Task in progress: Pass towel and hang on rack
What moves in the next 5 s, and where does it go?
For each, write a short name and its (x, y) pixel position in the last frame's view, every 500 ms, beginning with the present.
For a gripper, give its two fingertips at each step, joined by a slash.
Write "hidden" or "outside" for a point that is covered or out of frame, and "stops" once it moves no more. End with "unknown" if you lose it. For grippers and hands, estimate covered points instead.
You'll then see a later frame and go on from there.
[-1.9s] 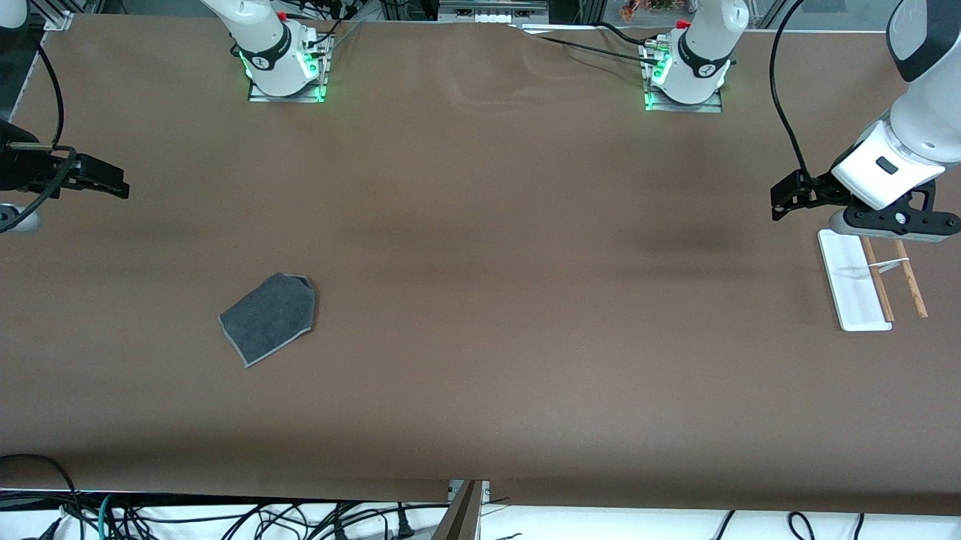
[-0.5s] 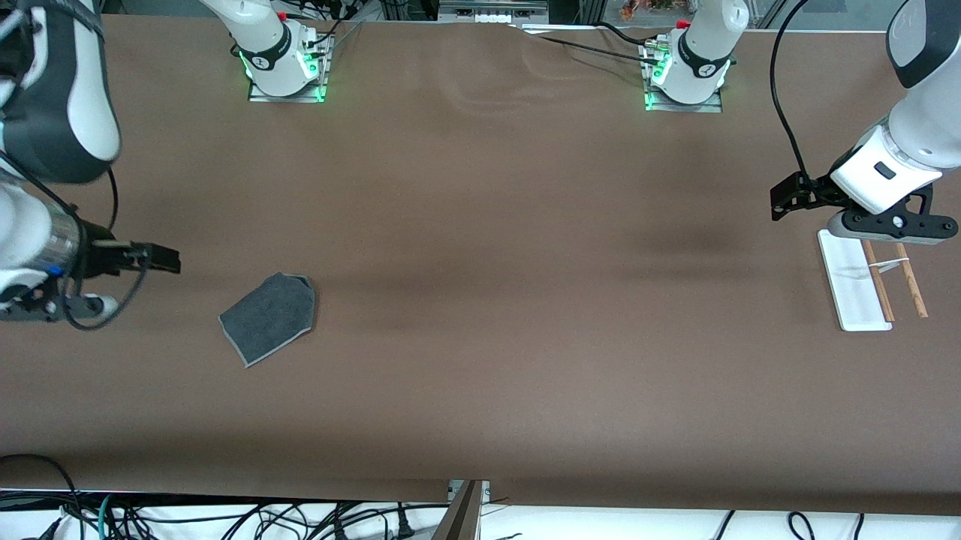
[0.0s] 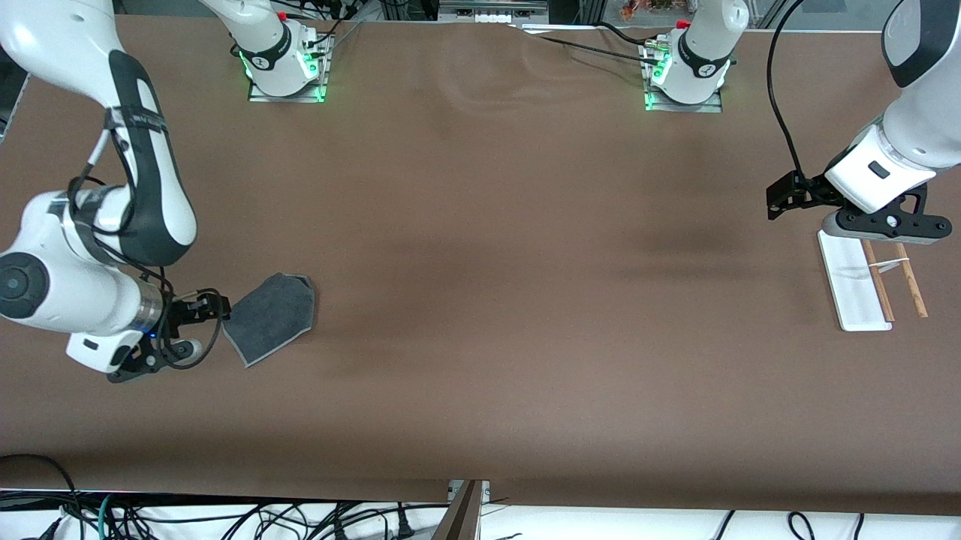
grey towel with red underside: (270, 318) (270, 318) (270, 318) (270, 318) (270, 318) (270, 318) (270, 318) (271, 315) (314, 314) (372, 315) (414, 313)
robot's right gripper: (176, 332)/(223, 315) (201, 360)/(241, 336) (217, 376)/(252, 348) (230, 377)/(264, 350) (237, 373)/(262, 353) (235, 370)/(261, 348) (244, 361)/(252, 354) (250, 350)/(250, 349) (254, 339)/(255, 339) (333, 312)/(334, 312) (408, 287)/(408, 286)

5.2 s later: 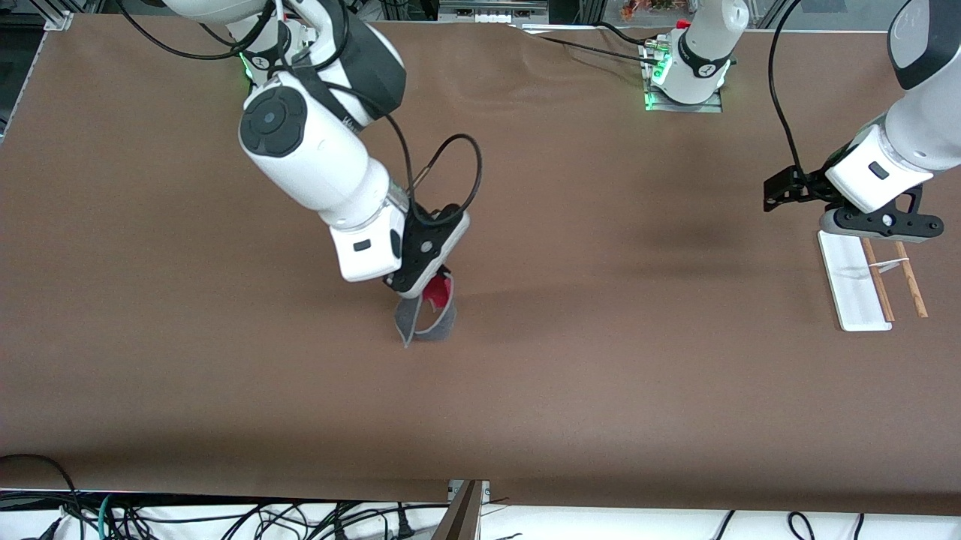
grey towel with red underside: (426, 310) (501, 275) (503, 263) (514, 261) (520, 247) (528, 237) (530, 235) (530, 235) (530, 235) (540, 245) (559, 263)
robot's left gripper: (768, 206)/(824, 212) (725, 208)/(772, 219) (677, 225)/(708, 250) (616, 239)/(630, 274) (583, 245)/(588, 285) (553, 231)/(554, 273) (544, 227)/(543, 260) (537, 236)/(536, 248) (538, 242)/(538, 243) (540, 243)/(540, 244) (545, 237)/(545, 238)
robot's right gripper: (439, 276)/(440, 275) (490, 249)/(490, 248) (521, 225)/(521, 224) (523, 224)/(524, 223) (528, 208)/(529, 207) (549, 195)/(549, 194) (549, 195)/(549, 194) (549, 195)/(549, 194) (549, 195)/(549, 194) (541, 202)/(547, 193) (499, 227)/(532, 182)

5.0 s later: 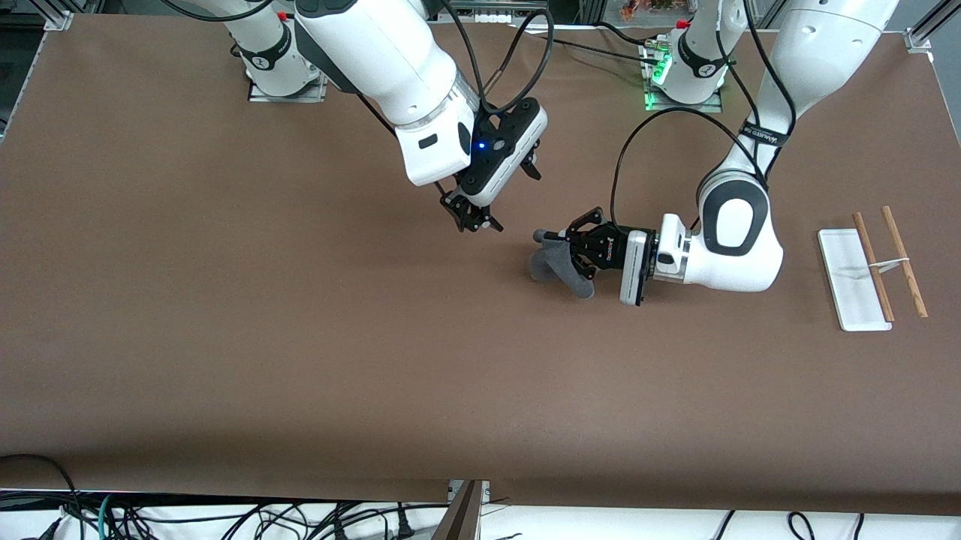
grey towel with red underside: (560, 264) (584, 282) (671, 293) (757, 306) (807, 302) (846, 293) (886, 284) (893, 282) (889, 282) stops
robot's left gripper: (545, 237)/(545, 238) (585, 245)/(585, 246) (689, 252)/(688, 253) (781, 273)/(781, 274) (875, 269)/(875, 269) (923, 257)/(924, 258) (959, 254)/(959, 255) (958, 257)/(958, 257) (944, 253)/(954, 264) (946, 241)/outside (950, 241)/outside
robot's right gripper: (497, 227)/(532, 181) (388, 262)/(432, 220) (244, 266)/(299, 236) (73, 250)/(140, 240) (39, 210)/(108, 203) (49, 197)/(116, 191) (84, 181)/(146, 179) stops

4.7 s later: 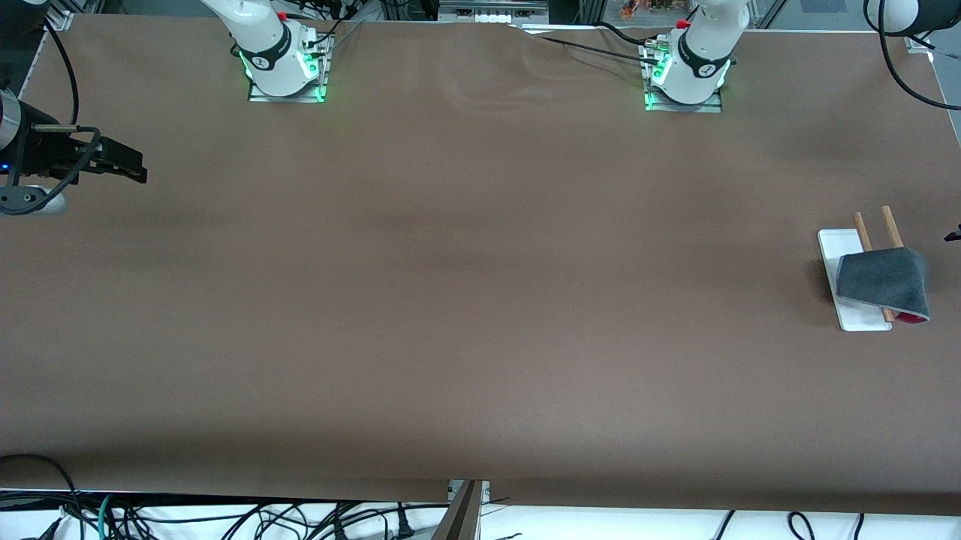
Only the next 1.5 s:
robot's left gripper: (948, 240)/outside (955, 243)/outside outside (884, 238)/(932, 272)

